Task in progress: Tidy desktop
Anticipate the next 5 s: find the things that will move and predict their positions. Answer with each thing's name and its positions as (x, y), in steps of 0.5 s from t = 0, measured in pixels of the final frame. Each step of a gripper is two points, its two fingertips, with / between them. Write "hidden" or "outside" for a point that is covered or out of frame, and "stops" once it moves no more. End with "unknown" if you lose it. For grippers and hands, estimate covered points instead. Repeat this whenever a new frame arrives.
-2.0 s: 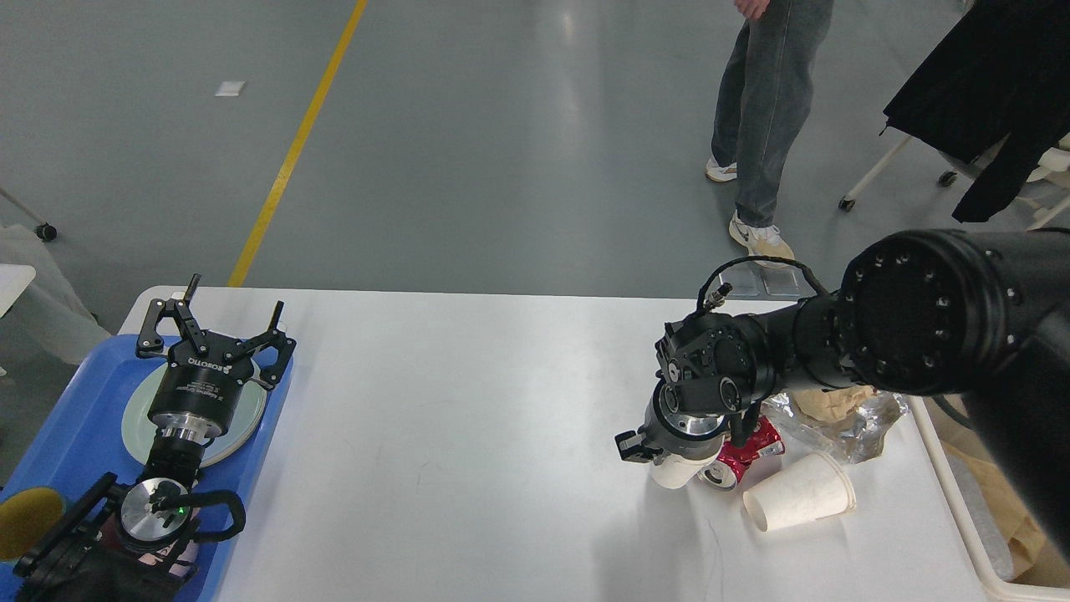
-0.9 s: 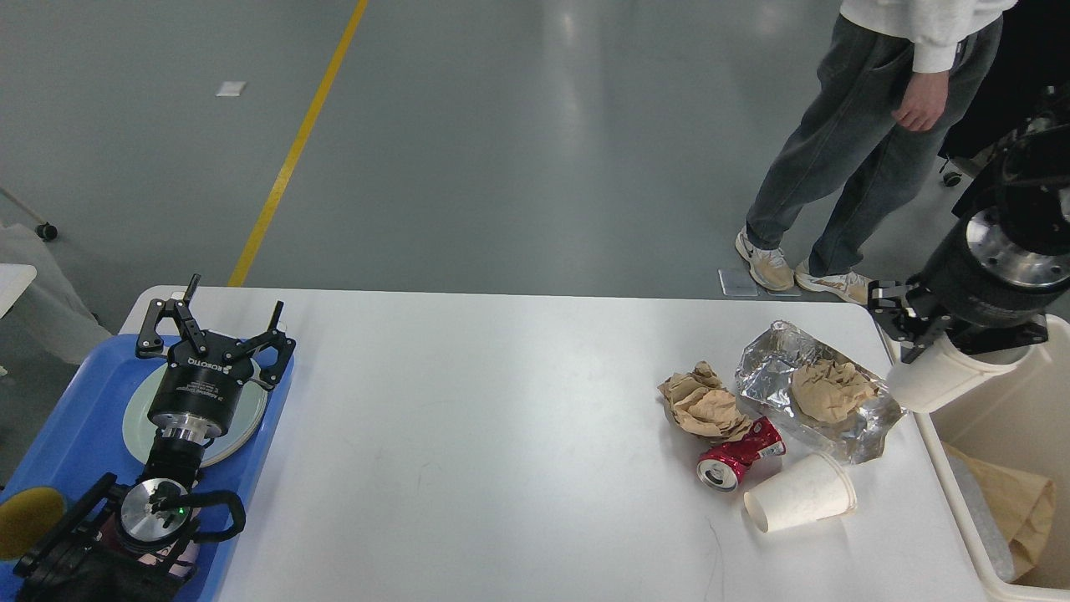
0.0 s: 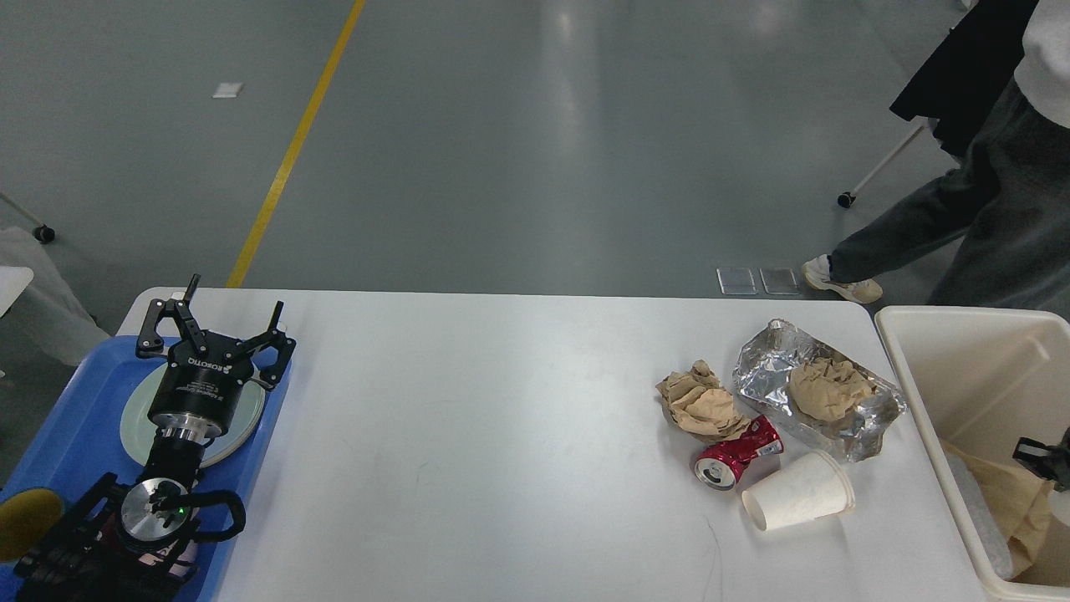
white paper cup: (1065, 507) hidden hidden (1008, 564) stops
robot's right gripper: (1063, 483)/(1063, 483) (1042, 509)/(1042, 509) (996, 494)/outside (1010, 471)/outside (940, 435)/(1031, 447) (830, 381)/(924, 363) (786, 374)/(878, 374) (776, 384)/(842, 435) (804, 445)/(851, 509) (775, 459)/(818, 518) (783, 458)/(825, 514)

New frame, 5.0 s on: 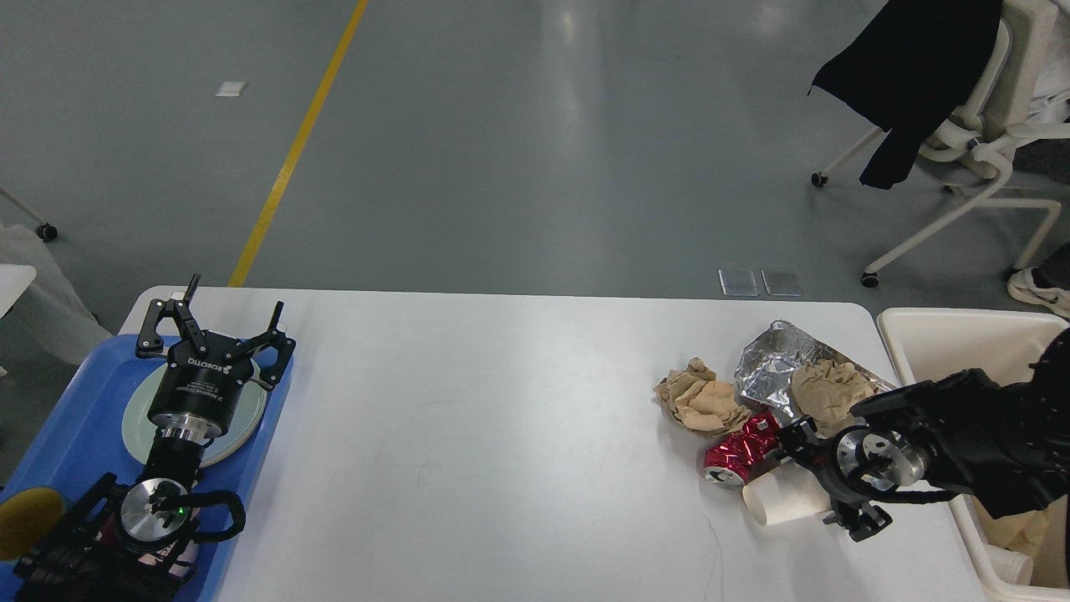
white paper cup: (796, 492) (794, 497) (809, 507) (817, 464) (870, 457) (940, 444) (1047, 472) hidden hidden (995, 523) (983, 525)
robot's right gripper: (782, 458)/(824, 515) (792, 485)/(798, 493) (813, 491)/(813, 491) (807, 442)/(807, 442) (862, 433)/(862, 433) (932, 421)/(932, 421) (1056, 454)/(1056, 454) outside (1036, 489)/outside (1032, 478)/outside (1013, 430)/outside

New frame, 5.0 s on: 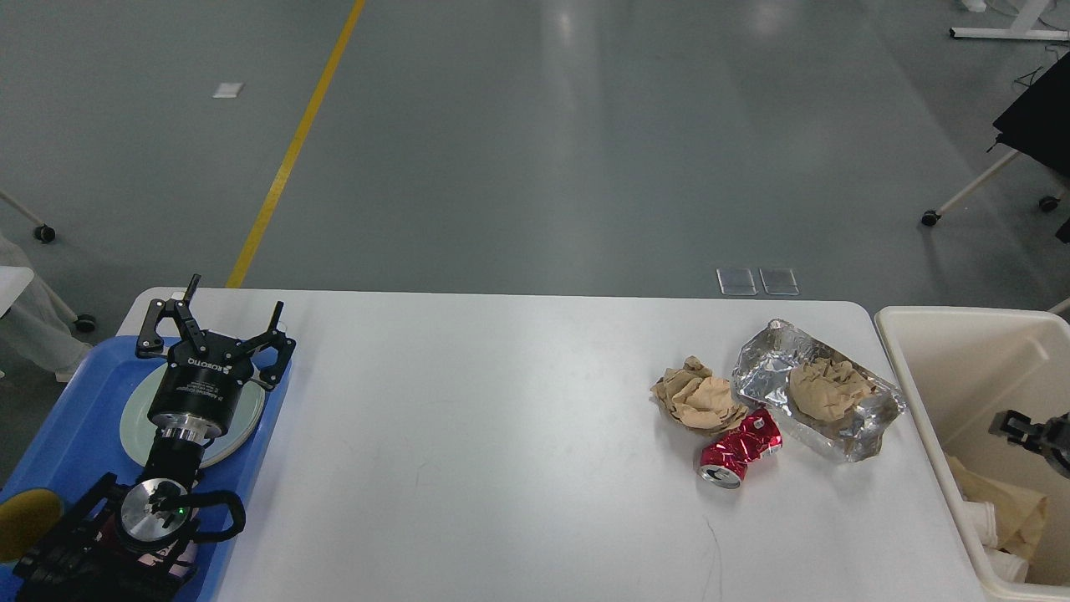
aluminium foil tray: (819, 391) (819, 391) (819, 391) (819, 391) (819, 391) (819, 391) (819, 391) (815, 388) (796, 388) (789, 383) (801, 368)
crumpled brown paper: (831, 390) (831, 390) (831, 390) (831, 390) (831, 390) (831, 390) (831, 390) (828, 385) (818, 377) (813, 368) (823, 349)
crushed red can: (742, 448) (742, 448) (742, 448) (742, 448) (742, 448) (742, 448) (742, 448) (742, 451) (744, 468) (750, 488) (753, 494)
crumpled brown paper: (701, 398) (701, 398) (701, 398) (701, 398) (701, 398) (701, 398) (701, 398) (700, 399) (697, 407) (676, 412) (660, 413)
robot's right gripper: (1016, 434)/outside (914, 365)/(1011, 367) (845, 360)/(948, 346) (812, 335)/(909, 325) (814, 373)/(893, 399) (797, 404)/(825, 471) (820, 407)/(830, 472) (794, 412)/(799, 452) (799, 429)/(800, 434) (816, 431)/(816, 431) (832, 414)/(832, 414)

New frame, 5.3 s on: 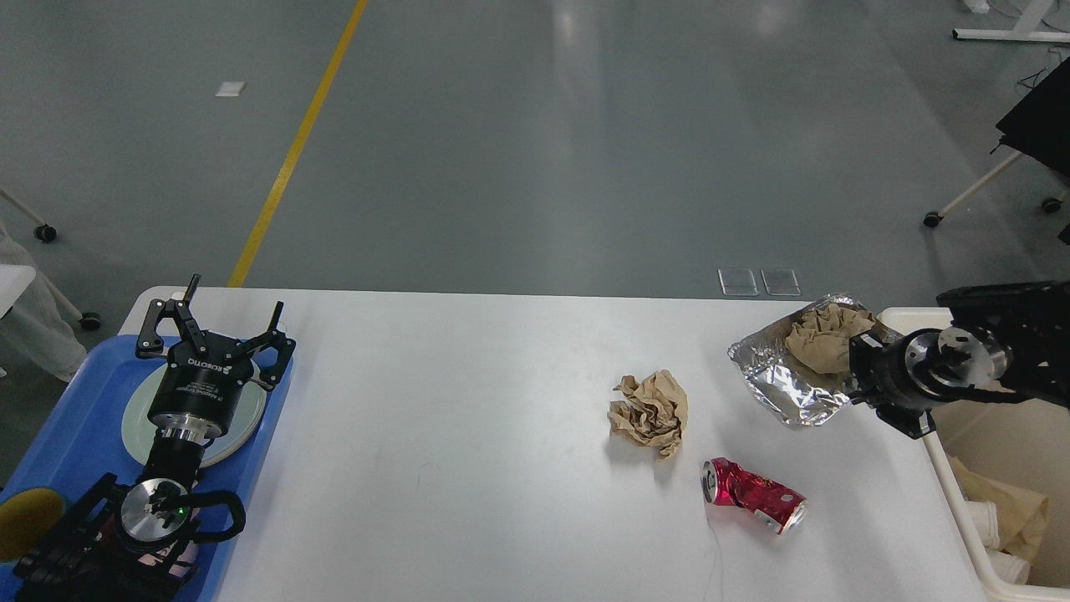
aluminium foil tray: (808, 360) (851, 383) (910, 378) (997, 382) (1038, 434) (1025, 483) (1008, 507) (1001, 513) stops
crumpled brown paper: (829, 338) (832, 363) (875, 363) (976, 388) (1021, 468) (1008, 529) (1009, 541) stops
robot's right gripper: (857, 395)/(857, 395) (926, 378)/(926, 378) (949, 382)/(949, 382) outside outside outside (1067, 470)/outside (1067, 454)/outside (1068, 425)/outside (950, 384)/(1048, 388) (792, 375)/(883, 364)

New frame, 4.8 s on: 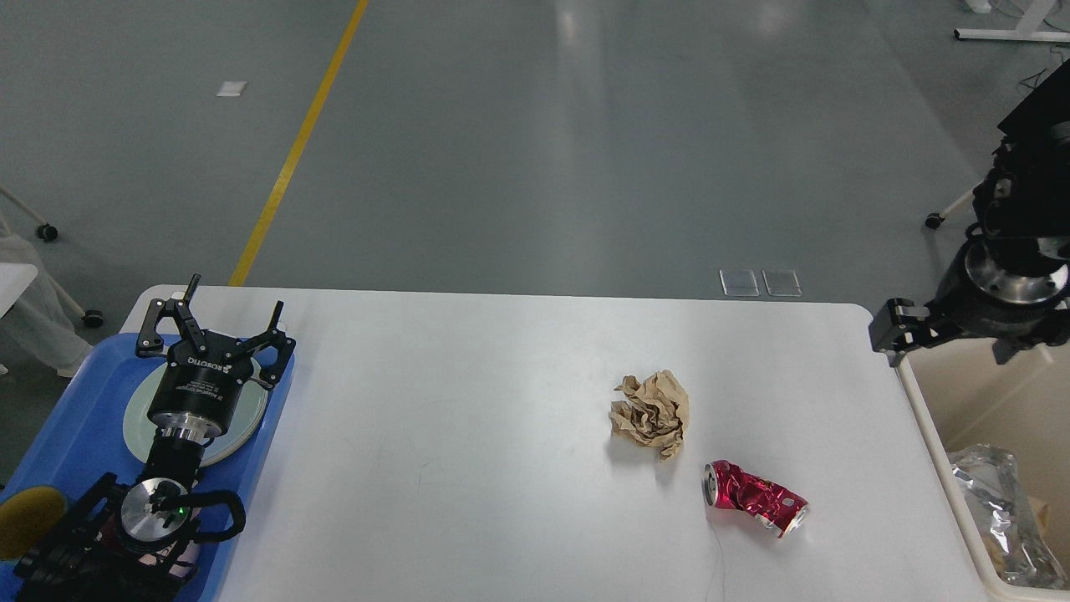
crushed red can: (754, 497) (754, 497) (754, 497) (754, 497) (754, 497) (754, 497) (753, 498) (783, 485) (796, 422) (886, 362) (1023, 386)
robot's right gripper: (863, 354)/(958, 349) (771, 376)/(861, 359) (746, 430)/(826, 415) (713, 511)/(754, 462) (738, 526)/(774, 476) (739, 521)/(775, 473) (756, 512)/(764, 500) (788, 498)/(788, 498) (797, 444)/(797, 444) (872, 389)/(872, 389) (1016, 402)/(1016, 402)

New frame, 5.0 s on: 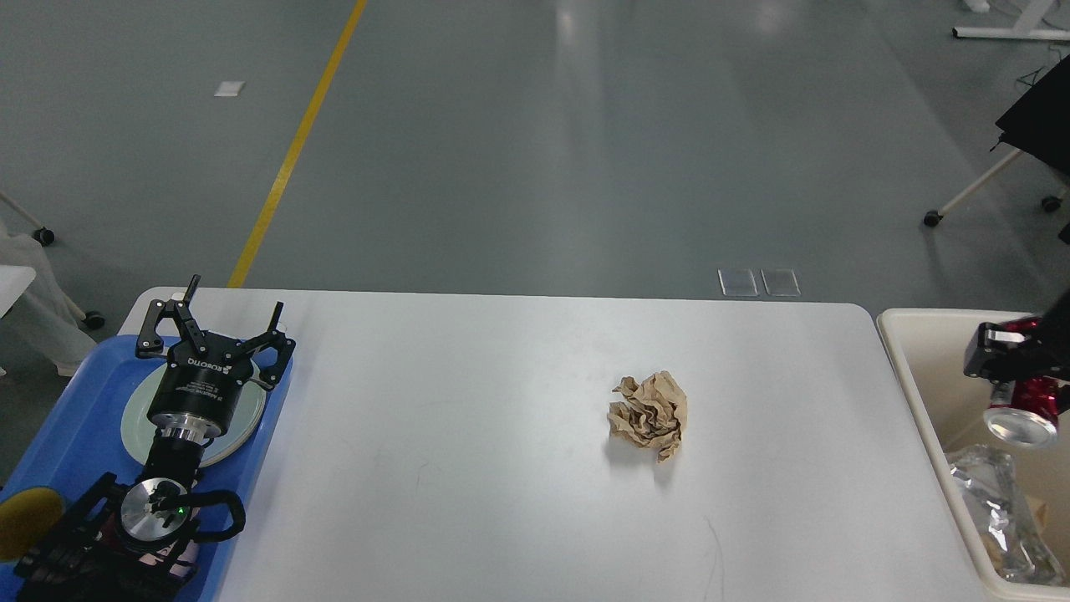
crushed red can: (1022, 383) (1061, 447) (1060, 489) (1045, 508) (1004, 536) (1006, 545) (1006, 545) (1006, 545) (1006, 545) (1006, 545) hidden
robot's right gripper: (1009, 400)/(1009, 400) outside (1060, 506)/(1060, 506) (1013, 500)/outside (1014, 479)/outside (998, 406)/outside (876, 363)/(973, 353) (744, 351)/(839, 335) (651, 366)/(726, 356) (641, 392)/(705, 383) (620, 411)/(681, 409)

